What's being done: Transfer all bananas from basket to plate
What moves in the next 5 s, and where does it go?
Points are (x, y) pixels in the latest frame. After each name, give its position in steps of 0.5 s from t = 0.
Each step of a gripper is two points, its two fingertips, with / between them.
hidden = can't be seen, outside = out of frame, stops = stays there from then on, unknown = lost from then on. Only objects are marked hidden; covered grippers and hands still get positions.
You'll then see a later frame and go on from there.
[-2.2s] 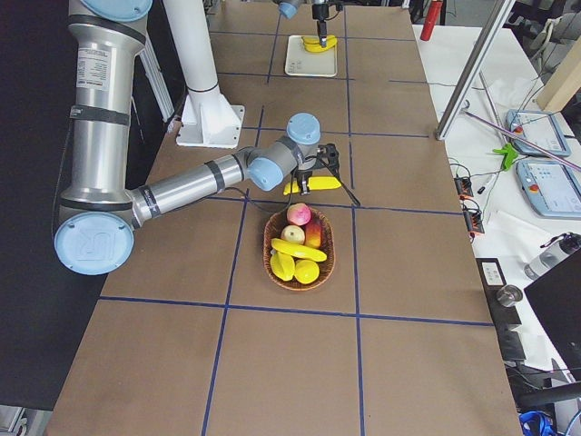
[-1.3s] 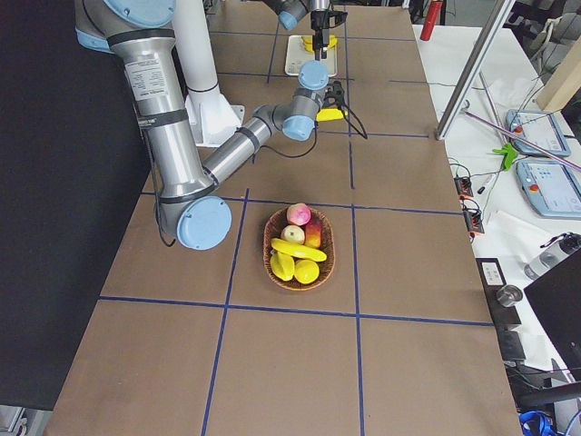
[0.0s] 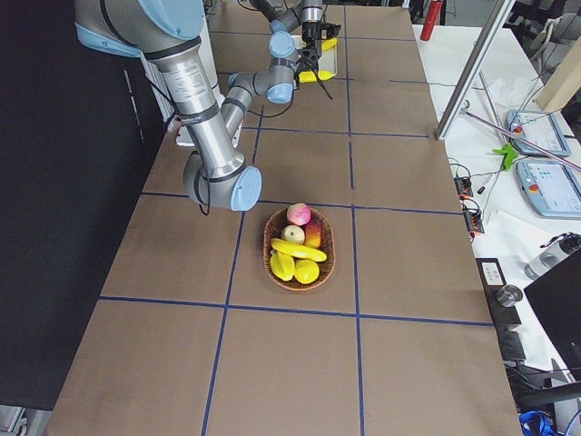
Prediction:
yellow banana: (312, 76) (312, 75) (311, 73) (312, 71) (316, 62) (319, 54) (319, 51) (318, 48) (318, 49) stops
robot's left gripper: (307, 75)/(314, 72) (306, 82)/(313, 79) (308, 84)/(311, 83) (309, 83)/(312, 82) (316, 78)/(319, 78) (322, 56)/(325, 58) (321, 48)/(323, 50) (320, 48)/(322, 51) (319, 50)/(322, 53) (323, 44)/(326, 49) (325, 32)/(330, 38)
robot's right gripper: (296, 75)/(297, 84) (294, 73)/(295, 82) (294, 73)/(295, 81) (294, 62)/(296, 83) (299, 71)/(300, 94) (315, 124)/(317, 145) (316, 141)/(319, 163) (316, 144)/(319, 165) (314, 147)/(317, 168) (313, 147)/(316, 168) (306, 158)/(310, 179)

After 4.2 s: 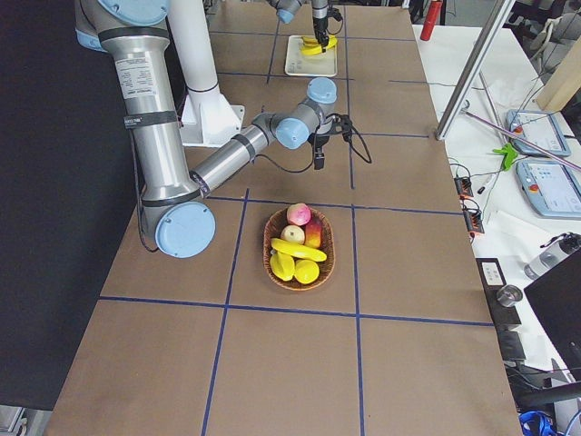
robot's left gripper: (320, 49)/(323, 52) (324, 39)/(329, 45) (325, 31)/(330, 36) stops
robot's right gripper: (314, 147)/(317, 168) (312, 147)/(315, 168) (299, 173)/(305, 193) (284, 211)/(293, 231) (285, 234)/(294, 253) (294, 241)/(300, 257) (297, 242)/(299, 258) (300, 241)/(301, 258) (298, 244)/(299, 259) (295, 246)/(296, 260) (295, 247)/(296, 258)

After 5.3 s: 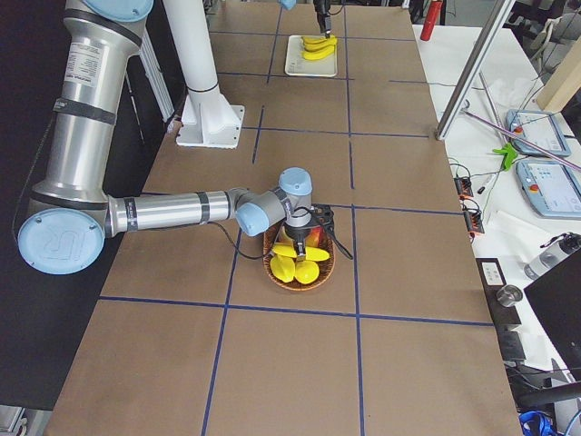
yellow banana: (300, 252) (305, 226) (310, 200) (310, 165) (310, 130) (307, 112) (304, 99) (301, 86) (300, 84) stops
robot's left gripper: (322, 34)/(327, 39) (322, 34)/(327, 39) (322, 34)/(327, 39) (324, 34)/(328, 38) (325, 37)/(329, 39) (322, 52)/(329, 51) (318, 60)/(327, 59) (314, 69)/(324, 70) (309, 76)/(319, 79) (306, 80)/(315, 83) (307, 80)/(315, 83)
robot's right gripper: (298, 248)/(300, 259) (302, 240)/(306, 251) (308, 198)/(313, 208) (311, 160)/(317, 169) (308, 126)/(312, 135) (304, 107)/(307, 116) (303, 93)/(306, 102) (297, 84)/(301, 93) (296, 78)/(300, 86) stops

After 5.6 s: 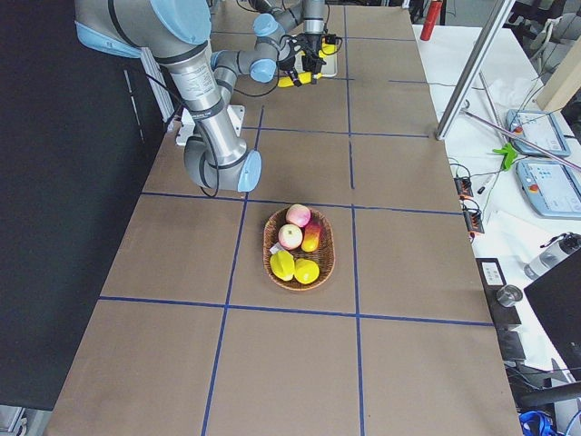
yellow banana: (299, 80) (299, 80) (299, 80) (299, 80) (305, 70) (312, 59) (316, 53) (317, 56) stops
robot's left gripper: (308, 84)/(313, 85) (307, 84)/(311, 85) (306, 84)/(310, 85) (307, 84)/(311, 85) (316, 76)/(320, 78) (322, 59)/(325, 62) (319, 52)/(322, 55) (324, 51)/(327, 54) (327, 38)/(333, 45) (326, 18)/(328, 27) outside/(320, 7)
robot's right gripper: (296, 77)/(299, 85) (296, 77)/(299, 85) (295, 75)/(299, 84) (293, 70)/(299, 87) (294, 87)/(299, 104) (300, 118)/(307, 134) (304, 145)/(315, 162) (304, 150)/(316, 167) (306, 150)/(318, 167) (306, 169)/(320, 187) (307, 216)/(324, 238)

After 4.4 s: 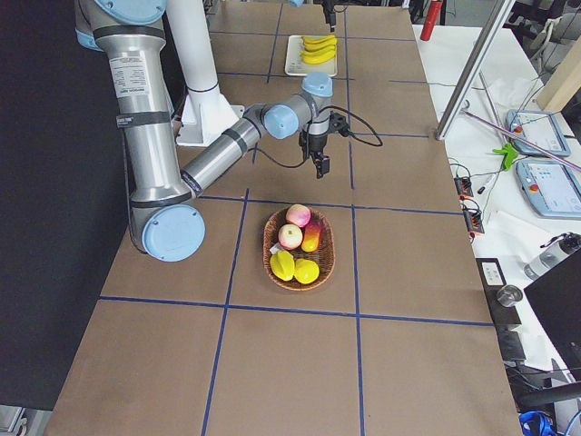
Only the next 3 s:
robot's left gripper: (327, 24)/(331, 32) (324, 4)/(322, 14) outside stops
robot's right gripper: (306, 160)/(319, 177) (307, 201)/(324, 221) (302, 249)/(319, 274) (293, 286)/(300, 317) (295, 288)/(300, 321) stops

